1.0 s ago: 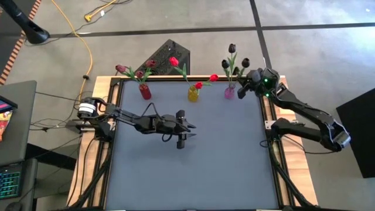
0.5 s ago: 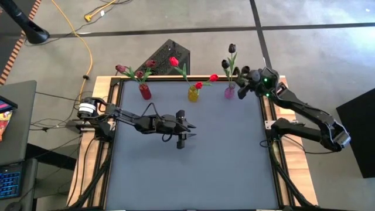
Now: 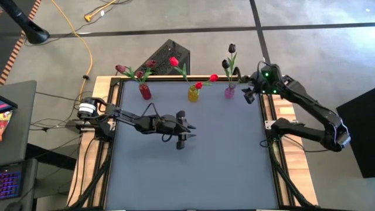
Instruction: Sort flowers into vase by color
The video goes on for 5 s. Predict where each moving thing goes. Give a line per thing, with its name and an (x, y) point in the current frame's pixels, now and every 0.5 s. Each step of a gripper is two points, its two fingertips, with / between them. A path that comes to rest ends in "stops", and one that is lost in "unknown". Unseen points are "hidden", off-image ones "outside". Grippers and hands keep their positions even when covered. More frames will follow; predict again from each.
robot's left gripper: (196, 129)/(196, 135) (194, 136)/(194, 143) (193, 141)/(192, 147) (194, 142)/(192, 149) (186, 125)/(186, 131) (166, 116)/(166, 121) (155, 116)/(156, 122) (152, 118)/(152, 123) (149, 110)/(150, 115) (149, 112)/(151, 117) (149, 115)/(151, 120)
robot's right gripper: (242, 90)/(247, 84) (248, 106)/(254, 101) (245, 121)/(250, 115) (227, 130)/(227, 123) (219, 124)/(219, 116) (224, 113)/(224, 110) (226, 111)/(226, 110) (230, 109)/(230, 108) (232, 105)/(232, 104) (232, 107)/(232, 106) (232, 111)/(232, 111)

